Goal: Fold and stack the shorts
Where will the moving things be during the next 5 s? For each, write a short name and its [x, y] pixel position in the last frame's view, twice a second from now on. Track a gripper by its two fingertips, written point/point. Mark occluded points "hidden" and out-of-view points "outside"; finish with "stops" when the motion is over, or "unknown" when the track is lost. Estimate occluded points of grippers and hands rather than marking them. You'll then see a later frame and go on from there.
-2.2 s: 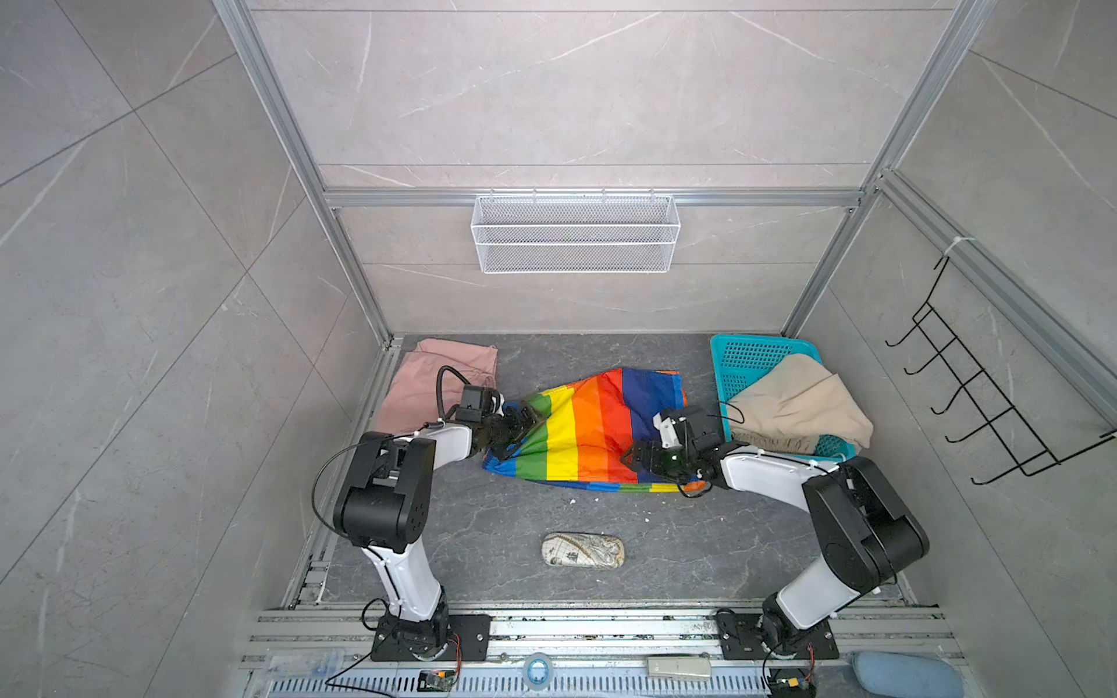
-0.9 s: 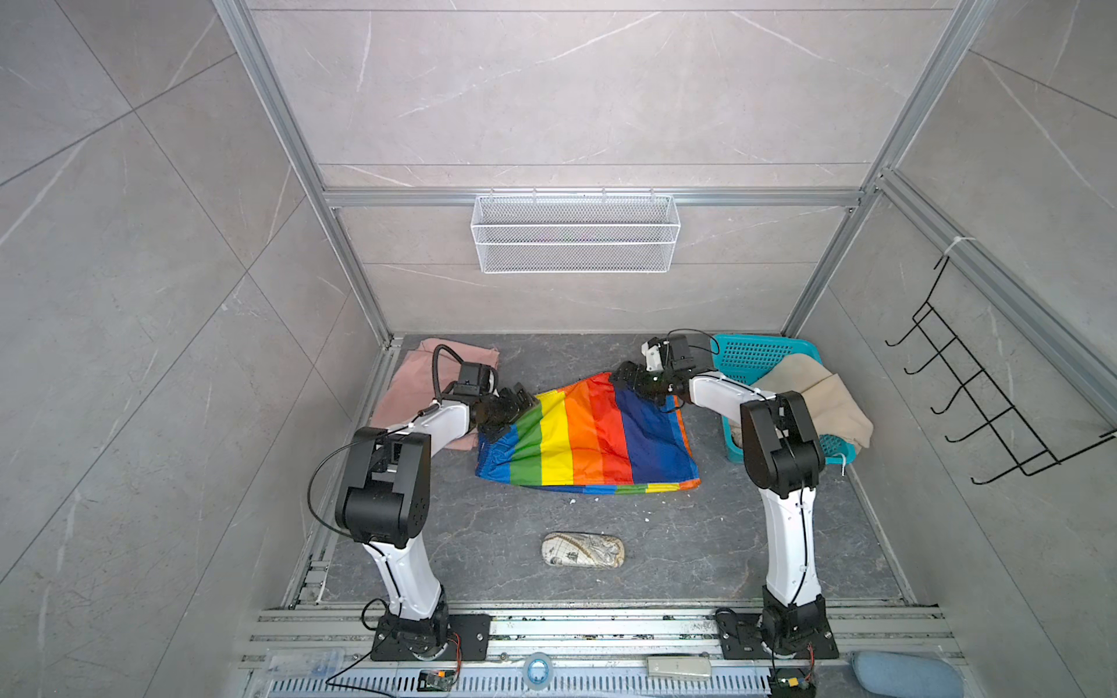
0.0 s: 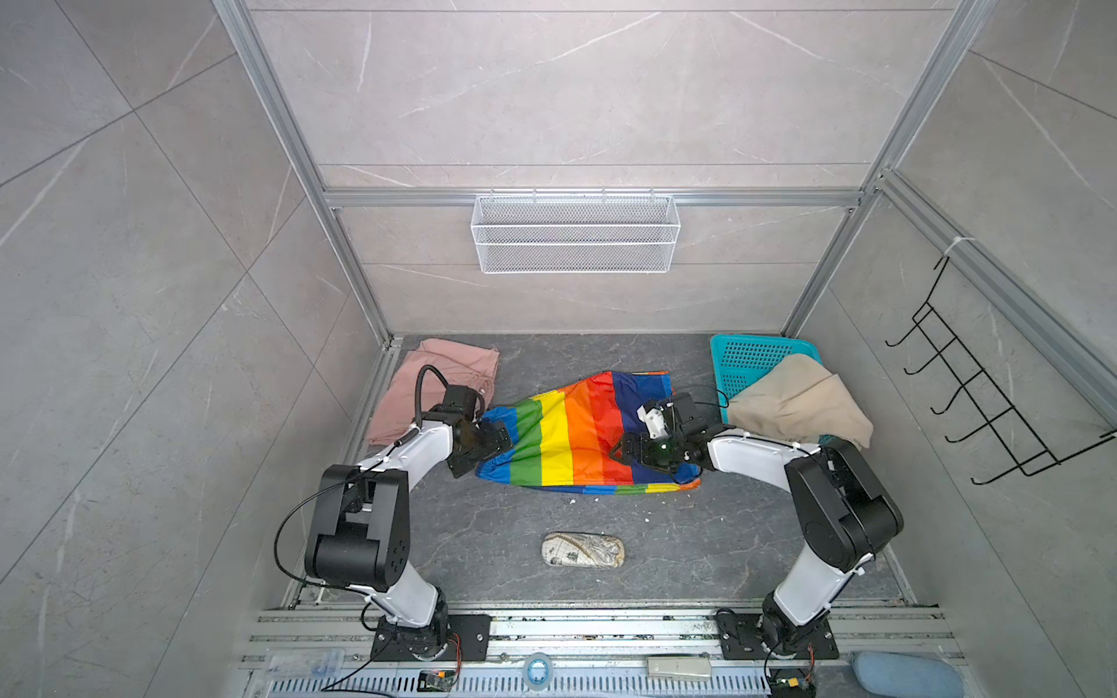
robot's left gripper: [475, 464]/[510, 445] [483, 466]/[504, 456] [502, 457]/[503, 457] [516, 414]/[518, 414] [522, 413]/[523, 413] [523, 416]/[525, 416] [524, 416]/[526, 416] [522, 414]/[523, 414] [505, 398]/[507, 398] [530, 384]/[532, 385] [592, 396]/[595, 397]
robot's right gripper: [610, 455]/[641, 463] [617, 451]/[646, 460] [621, 448]/[650, 459] [615, 414]/[639, 436] [576, 363]/[589, 392] [579, 361]/[590, 390] [575, 417]/[593, 446] [564, 444]/[582, 471] [597, 413]/[623, 438] [616, 444]/[649, 460] [608, 438]/[640, 454]

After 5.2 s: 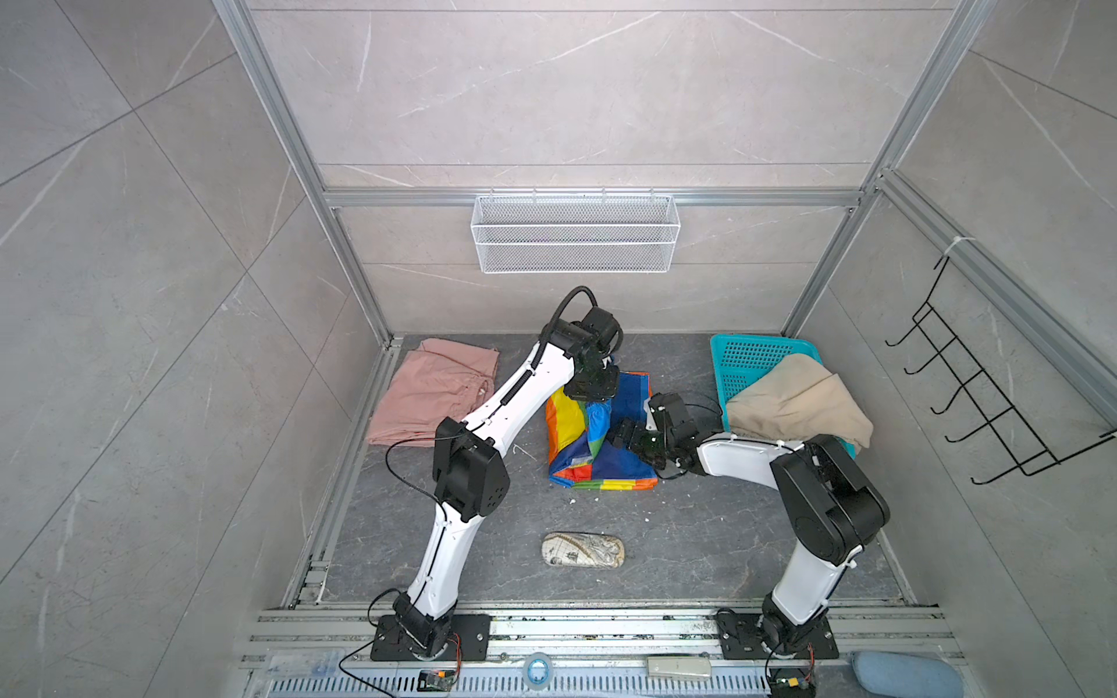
rainbow striped shorts: [600, 431] [600, 432] [600, 433] [599, 433] [599, 435] [599, 435] [599, 435] [599, 435] [559, 419] [509, 399] [476, 385]
robot's left gripper: [605, 397]/[609, 397] [615, 408]/[630, 406] [585, 389]/[620, 378] [567, 455]/[593, 432] [565, 461]/[589, 437] [555, 410]/[588, 397] [547, 434]/[581, 427] [559, 436]/[566, 435] [526, 386]/[526, 386] [476, 362]/[476, 362] [444, 346]/[444, 346]
robot's right gripper: [606, 437]/[637, 453] [610, 442]/[640, 459] [648, 420]/[682, 439] [585, 411]/[613, 432] [606, 453]/[633, 473] [624, 431]/[654, 448] [636, 446]/[667, 463] [638, 446]/[669, 464] [634, 443]/[663, 462] [591, 434]/[622, 447] [548, 441]/[581, 449]

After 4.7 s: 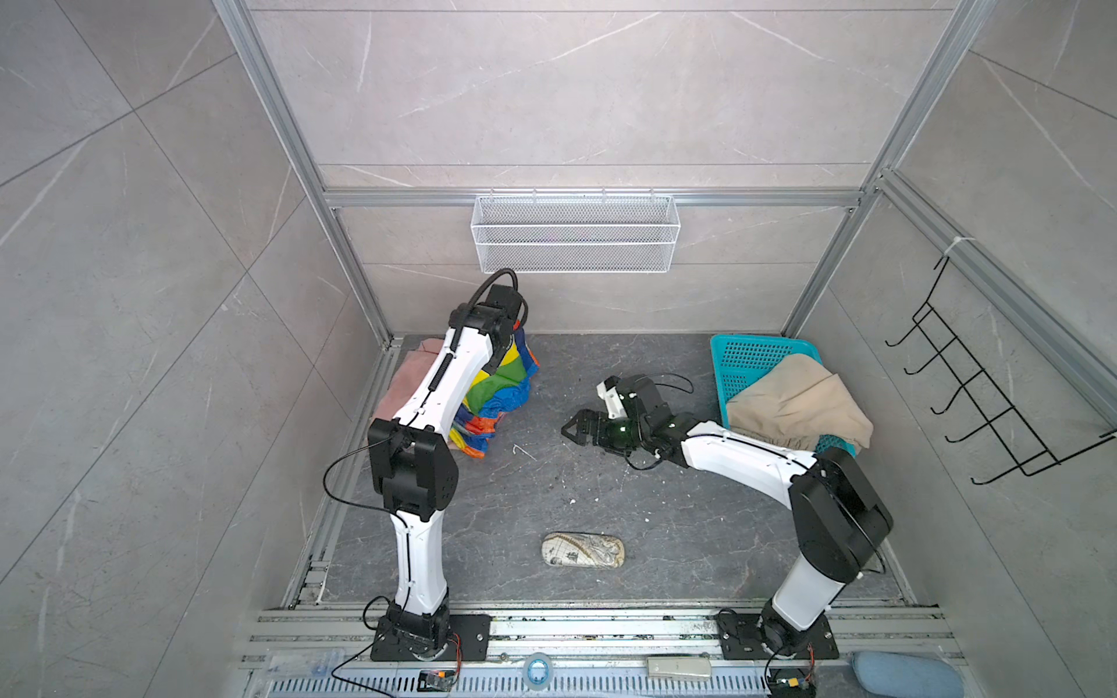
rainbow striped shorts: [489, 391] [467, 380] [445, 370] [441, 380] [435, 390] stops
beige drawstring shorts: [798, 407] [798, 407] [798, 407] [798, 407] [798, 407] [789, 409] [782, 411] [782, 413] [783, 414] [690, 344] [583, 392]
robot's left gripper: [465, 353]/[465, 353] [438, 348]/[438, 348] [414, 351]/[414, 351] [401, 369]/[401, 369] [384, 375]/[421, 359] [539, 331]/[580, 342] [628, 361]/[663, 388] [630, 354]/[665, 381] [624, 371]/[660, 395] [561, 340]/[604, 349] [492, 379]/[533, 372]
robot's right gripper: [563, 431]/[594, 441] [548, 442]/[581, 450] [547, 442]/[580, 451] [549, 450]/[582, 459] [564, 447]/[599, 455] [718, 380]/[757, 406] [781, 413]/[814, 448] [784, 434]/[793, 445] [789, 413]/[790, 415] [695, 290]/[697, 291] [614, 408]/[637, 417]

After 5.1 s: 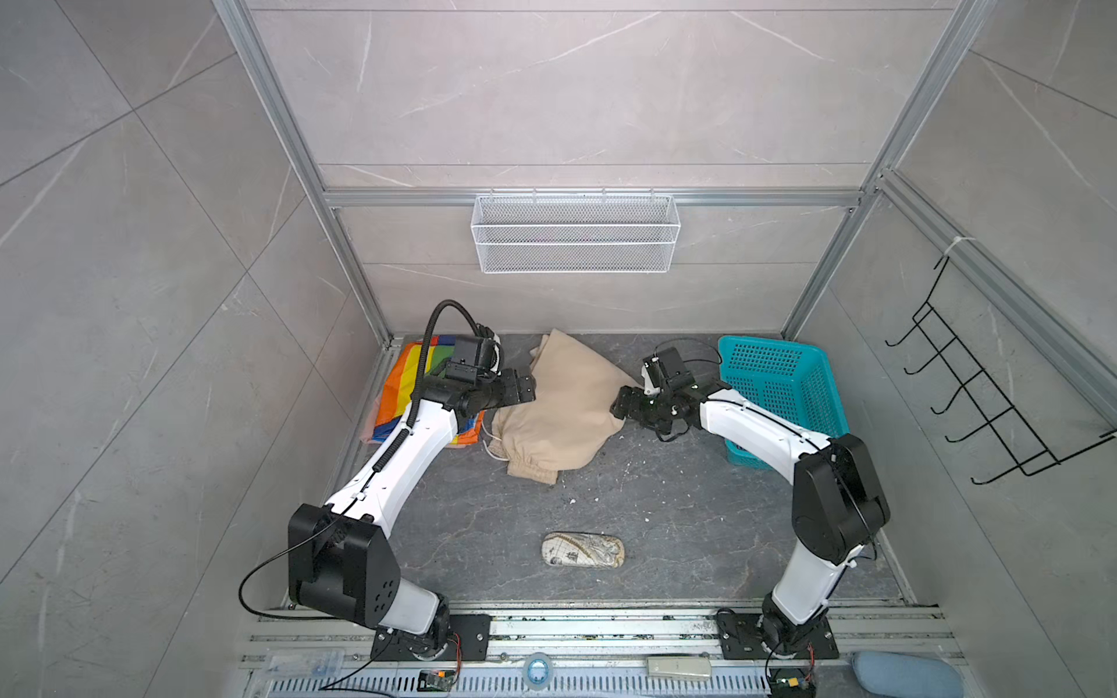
beige drawstring shorts: [562, 408] [562, 408] [561, 409] [560, 410] [560, 410] [560, 410] [562, 407] [574, 384] [602, 361] [613, 362] [611, 368]
robot's left gripper: [493, 391]/[533, 383] [496, 425]/[533, 412] [506, 461]/[527, 449] [509, 469]/[521, 462] [501, 465]/[516, 456] [502, 480]/[515, 471] [518, 474]/[518, 473] [555, 366]/[555, 366] [631, 278]/[631, 278] [644, 287]/[645, 287] [625, 292]/[625, 291]
robot's right gripper: [611, 409]/[642, 421] [582, 430]/[618, 440] [576, 442]/[612, 452] [582, 448]/[617, 460] [586, 451]/[620, 463] [586, 449]/[620, 462] [586, 451]/[620, 464] [601, 440]/[632, 456] [608, 419]/[638, 431] [608, 403]/[640, 415] [638, 402]/[665, 415]

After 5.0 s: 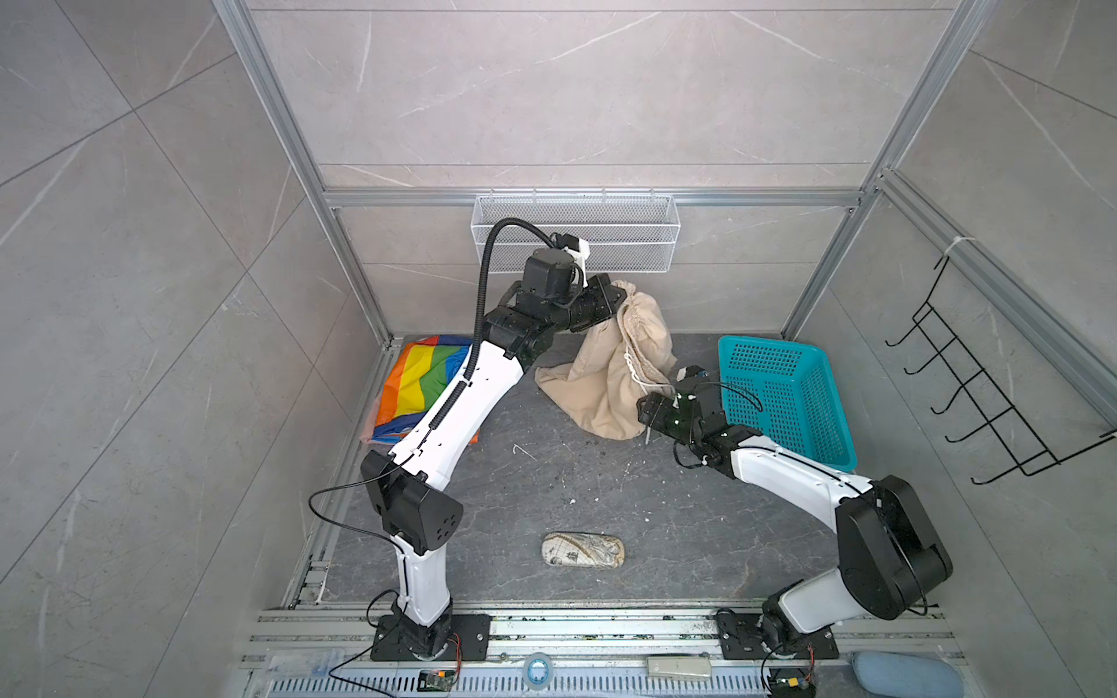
beige drawstring shorts: [611, 368] [607, 363] [604, 385] [600, 407] [597, 429] [595, 429] [593, 429] [590, 428] [577, 426] [563, 423] [560, 422]
robot's left gripper: [625, 292]/[625, 291] [624, 293]/[624, 292] [558, 328]/[558, 327] [494, 460]/[504, 426] [514, 420]/[521, 384] [564, 407]/[569, 375] [547, 396]/[552, 373] [548, 386]/[548, 386] [525, 355]/[525, 355] stops
robot's right gripper: [638, 402]/[665, 415] [657, 386]/[658, 387] [698, 212]/[699, 212] [564, 362]/[565, 362] [552, 390]/[582, 391] [628, 392]/[660, 408] [632, 403]/[661, 419] [640, 403]/[670, 420] [661, 402]/[689, 427] [591, 400]/[612, 428] [583, 374]/[589, 395]

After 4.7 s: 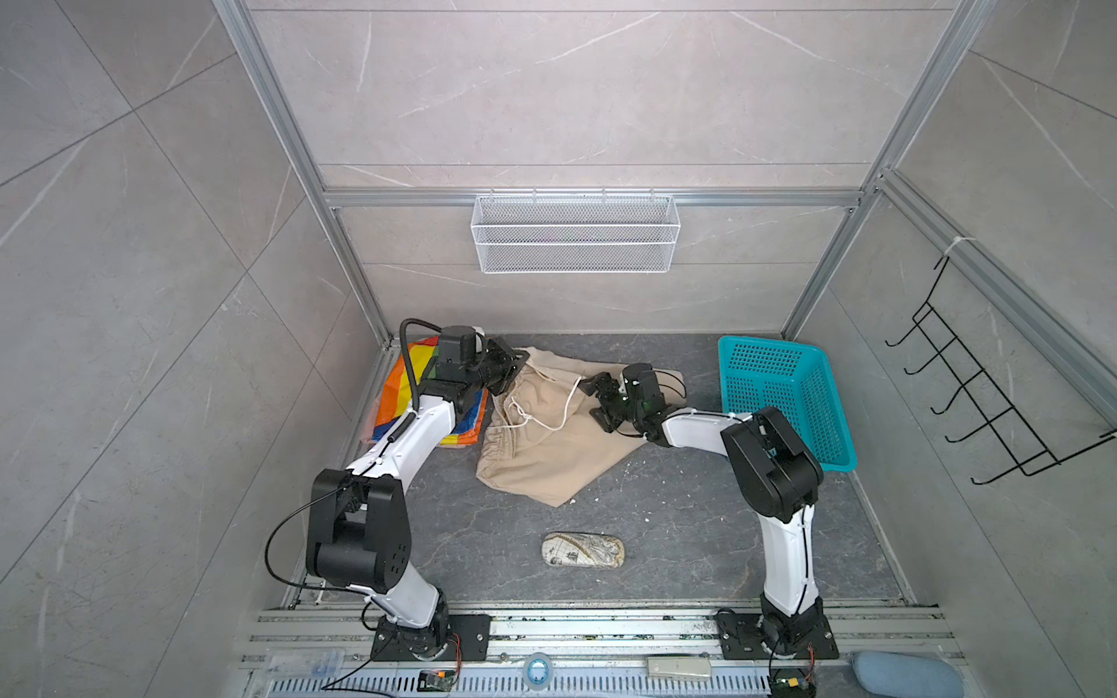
beige drawstring shorts: [560, 422] [559, 421] [558, 420] [557, 414] [596, 356] [664, 283] [623, 354] [572, 389] [581, 331] [678, 286] [592, 400]
robot's left gripper: [528, 355]/[528, 354] [523, 355]/[523, 354] [517, 356]/[518, 356] [508, 356]/[508, 356] [509, 284]/[509, 284] [538, 228]/[538, 227] [520, 298]/[520, 298] [487, 339]/[487, 339] [522, 251]/[522, 251] [536, 215]/[536, 215] [501, 330]/[501, 330]
robot's right gripper: [578, 384]/[590, 410] [603, 363]/[606, 378] [635, 362]/[636, 374] [653, 371]/[653, 372] [703, 272]/[704, 273] [882, 146]/[882, 147] [727, 223]/[728, 224] [656, 290]/[657, 291] [715, 222]/[716, 223] [821, 155]/[821, 156] [671, 281]/[672, 282]

